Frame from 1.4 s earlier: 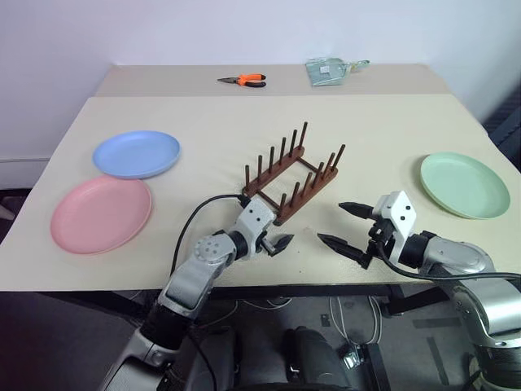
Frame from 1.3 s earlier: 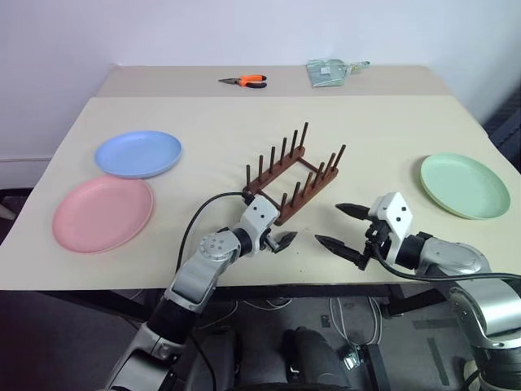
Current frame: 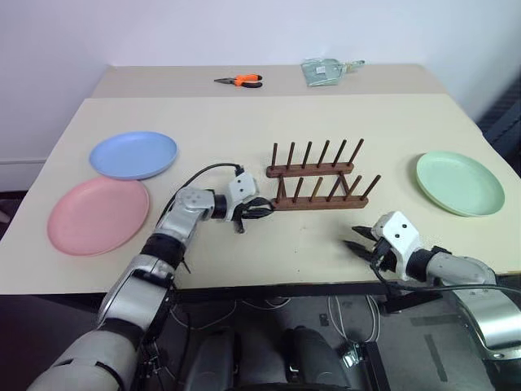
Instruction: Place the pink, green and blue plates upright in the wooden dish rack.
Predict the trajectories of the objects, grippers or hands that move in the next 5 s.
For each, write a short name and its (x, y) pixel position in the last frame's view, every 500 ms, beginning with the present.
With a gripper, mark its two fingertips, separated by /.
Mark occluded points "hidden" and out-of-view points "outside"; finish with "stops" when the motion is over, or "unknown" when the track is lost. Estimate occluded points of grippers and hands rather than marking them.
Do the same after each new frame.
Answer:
wooden dish rack: (319, 179) (319, 171) (318, 161) stops
pink plate: (99, 215) (99, 215) (99, 215) (99, 215) (99, 215) (99, 215) (125, 215) (212, 206) (241, 172) (265, 123) (348, 61)
blue plate: (134, 155) (134, 155) (134, 155) (134, 155) (134, 155) (134, 155) (147, 152) (169, 161) stops
left gripper: (274, 210)/(271, 203) (273, 204)/(269, 200) (280, 194)/(276, 189) (228, 186)/(212, 181) (138, 198)/(114, 193) (81, 235)/(75, 235) (87, 228)/(84, 228) (171, 196)/(168, 198) (182, 147)/(177, 148) (134, 102)/(121, 102) (210, 180)/(185, 171)
right gripper: (343, 241)/(352, 227) (348, 215)/(350, 210) (344, 193)/(347, 188) (323, 201)/(330, 188) (293, 218)/(305, 190) (284, 222)/(295, 194) (289, 231)/(302, 198) (260, 230)/(264, 192) (254, 194)/(251, 189) (273, 150)/(271, 145) (340, 74)/(344, 72)

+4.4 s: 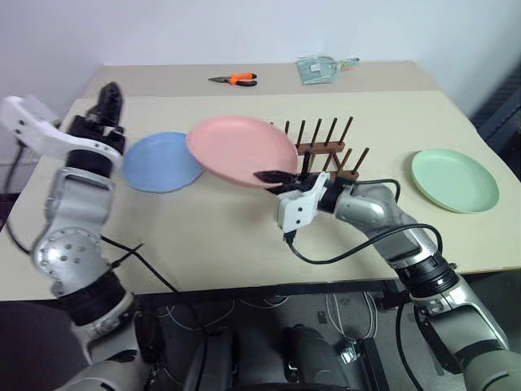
pink plate: (243, 152) (339, 50) (374, 98) (367, 123) (366, 128) stops
green plate: (461, 183) (461, 183) (461, 183) (461, 183) (463, 181) (466, 178) (444, 166) (387, 131) (331, 96) (330, 109) (329, 127)
left gripper: (116, 83)/(108, 84) (198, 170)/(172, 163) (244, 208)/(222, 193) (240, 200)/(211, 186) (249, 200)/(221, 182) (279, 224)/(257, 195) (286, 233)/(266, 200) (276, 227)/(255, 196) (266, 221)/(244, 192) stops
right gripper: (256, 180)/(253, 174) (331, 67)/(335, 65) (368, 94)/(374, 91) (373, 82)/(398, 80) (407, 92)/(431, 87) (426, 152)/(436, 144) (416, 157)/(418, 154) (372, 119)/(374, 116) (328, 80)/(331, 78) (325, 78)/(332, 76) (333, 67)/(356, 64)

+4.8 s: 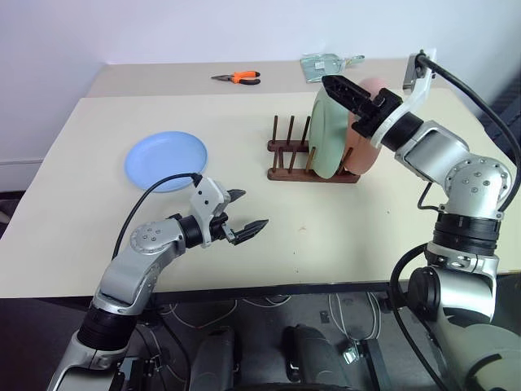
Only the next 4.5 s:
blue plate: (166, 161) (166, 161) (176, 159) (186, 156) (214, 147) (252, 131) (248, 112) (279, 91) (293, 89) (290, 110)
left gripper: (269, 220)/(246, 192) (268, 216)/(244, 188) (225, 194)/(209, 177) (181, 172)/(173, 166) (173, 147)/(170, 148) (205, 124)/(202, 125) (65, 57)/(37, 77) (182, 138)/(158, 136) (230, 172)/(208, 160) (234, 175)/(212, 162)
right gripper: (322, 77)/(335, 76) (350, 52)/(386, 46) (316, 114)/(342, 93) (282, 175)/(298, 140) (263, 196)/(268, 165) (264, 167)/(261, 164) (256, 151)/(254, 146) (274, 105)/(275, 102) (282, 87)/(286, 86) (280, 83)/(299, 82)

